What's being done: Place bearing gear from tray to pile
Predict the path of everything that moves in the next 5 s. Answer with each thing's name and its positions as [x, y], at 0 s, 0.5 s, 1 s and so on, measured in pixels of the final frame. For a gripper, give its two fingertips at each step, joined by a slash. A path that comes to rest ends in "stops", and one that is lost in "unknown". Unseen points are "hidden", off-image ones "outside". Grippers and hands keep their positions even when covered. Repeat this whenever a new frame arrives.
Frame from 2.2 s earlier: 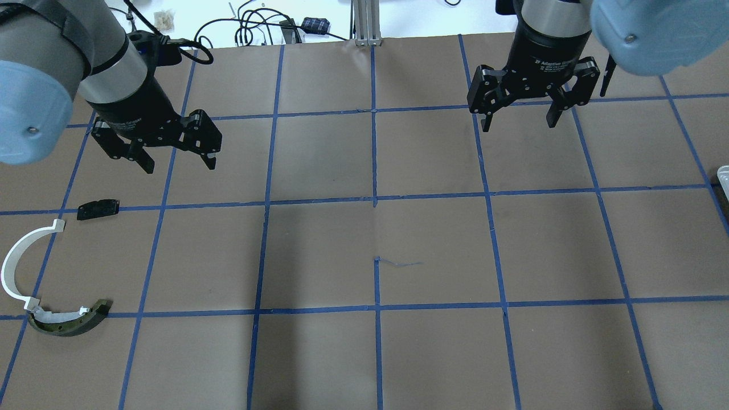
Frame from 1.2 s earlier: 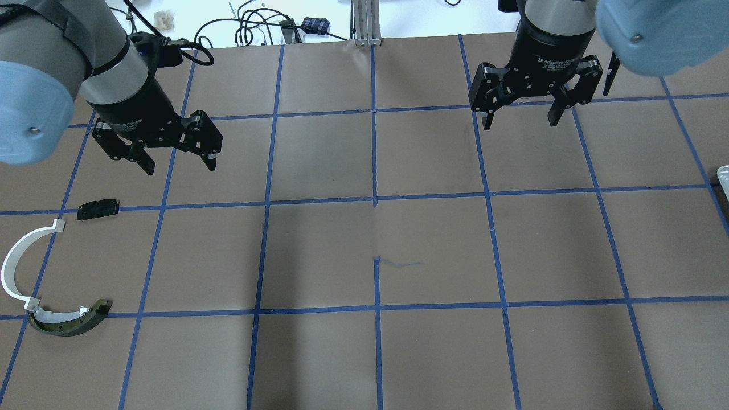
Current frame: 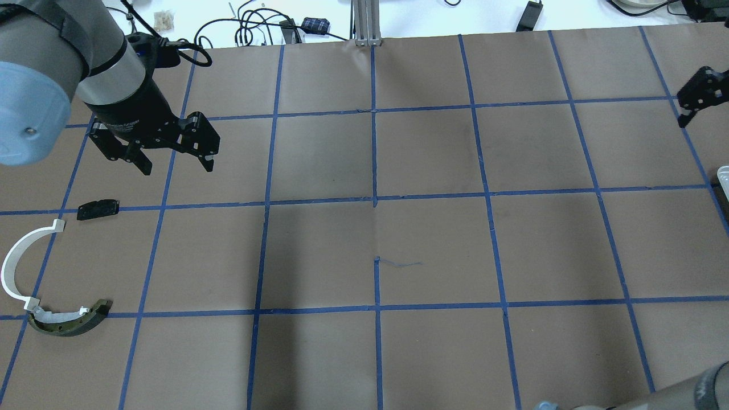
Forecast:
robot's right gripper: [686, 120]/outside outside outside outside outside outside outside outside outside outside outside

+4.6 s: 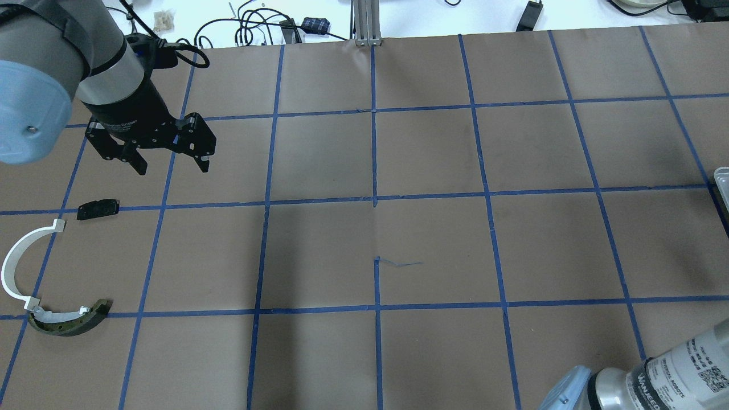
small black bearing gear: hidden hidden [627, 132] [514, 145] [425, 180] [355, 210] [335, 220] stops
robot's left gripper: [147, 172]/[205, 168] [149, 172]/[207, 168] [153, 171]/[210, 166] [153, 170]/[209, 166] [148, 169]/[204, 164] [161, 170]/[215, 165] [169, 165]/[220, 160] [175, 163]/[226, 159] [230, 161]/[277, 161] [283, 170]/[324, 173] [308, 194]/[347, 200]
robot's right gripper: outside outside [632, 129]/[642, 126] [514, 145]/[525, 144] [419, 181]/[431, 182] [351, 214]/[361, 216] [332, 214]/[352, 221] [361, 178]/[400, 190] [431, 141]/[474, 148] [497, 94]/[544, 99] [569, 70]/[620, 72]

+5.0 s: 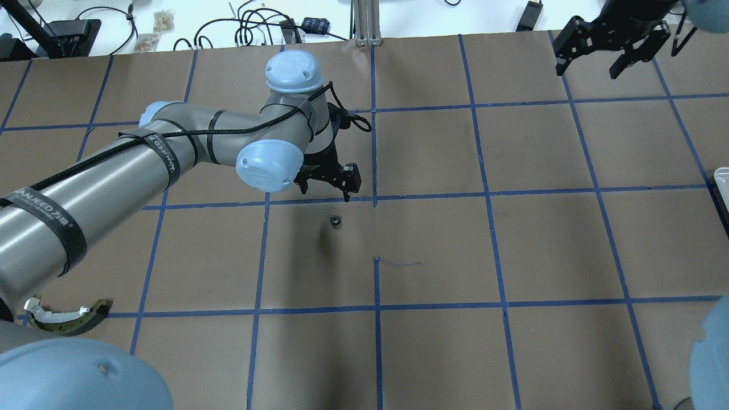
small black bearing gear: [335, 220] [335, 220] [335, 220] [333, 216] [331, 213] [308, 197] [206, 171] [111, 190] [78, 222] [67, 242] [70, 247]
robot's left gripper: [307, 193]/[346, 198] [314, 212]/[352, 218] [318, 219]/[352, 224] [323, 222]/[347, 226] [331, 223]/[341, 225] [313, 201]/[323, 202] [202, 171]/[213, 170] [101, 195]/[112, 194] [73, 234]/[84, 233] [60, 254]/[71, 253] [63, 260]/[74, 258]
robot's right gripper: [564, 71]/[614, 73] [642, 70]/[698, 68] [726, 113]/outside outside outside outside outside outside outside outside outside

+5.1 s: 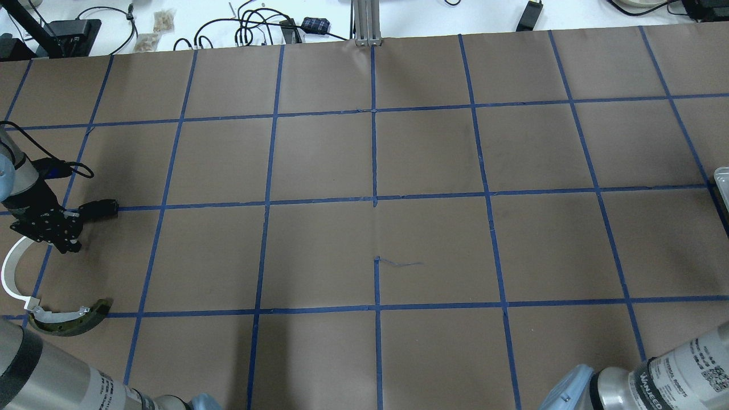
small black bearing gear: hidden hidden [601, 125] [536, 147] [435, 189] [357, 226] [331, 240] stops
robot's left gripper: [64, 260]/[75, 259] [51, 261]/[81, 257] [41, 243]/[84, 236] [56, 206]/[99, 200] [74, 180]/[118, 175] [133, 158]/[177, 153] [162, 152]/[206, 148] [182, 150]/[225, 146] [252, 168]/[295, 167] [296, 206]/[337, 209] [305, 225]/[344, 229]
robot's right gripper: outside outside [667, 121]/[679, 122] [533, 144]/[544, 147] [425, 197]/[435, 200] [356, 226]/[366, 230] [326, 233]/[342, 241] [384, 176]/[425, 190] [513, 130]/[560, 139] [567, 126]/[624, 133] [539, 134]/[599, 132]

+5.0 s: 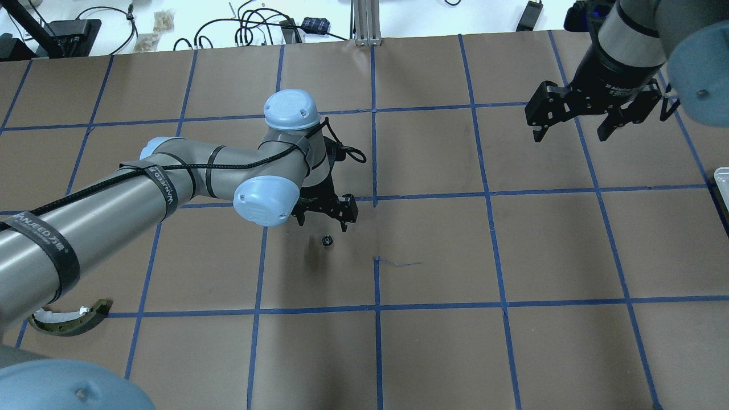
small black bearing gear: [327, 240] [327, 240] [327, 240] [324, 238] [283, 205] [182, 183] [95, 216] [90, 238] [90, 244] stops
robot's left gripper: [305, 224]/[344, 228] [307, 233]/[343, 236] [310, 237]/[339, 240] [318, 241]/[329, 242] [293, 213]/[304, 213] [173, 183]/[184, 182] [88, 223]/[99, 221] [84, 250]/[95, 248] [77, 258]/[88, 256] [75, 258]/[86, 256] [67, 260]/[87, 256]
robot's right gripper: [540, 136]/[600, 135] [521, 109]/[579, 102] [510, 119]/[568, 110] stops

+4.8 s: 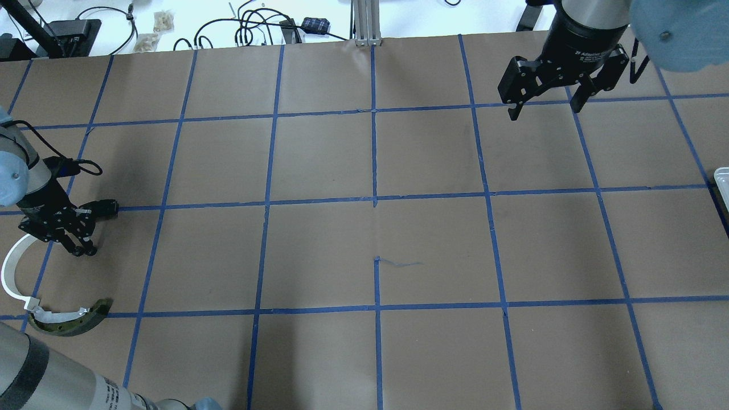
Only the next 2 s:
robot's left gripper: [72, 259]/[86, 256] [55, 251]/[89, 246] [54, 180]/[102, 177] [97, 132]/[151, 131] [150, 137]/[206, 137]

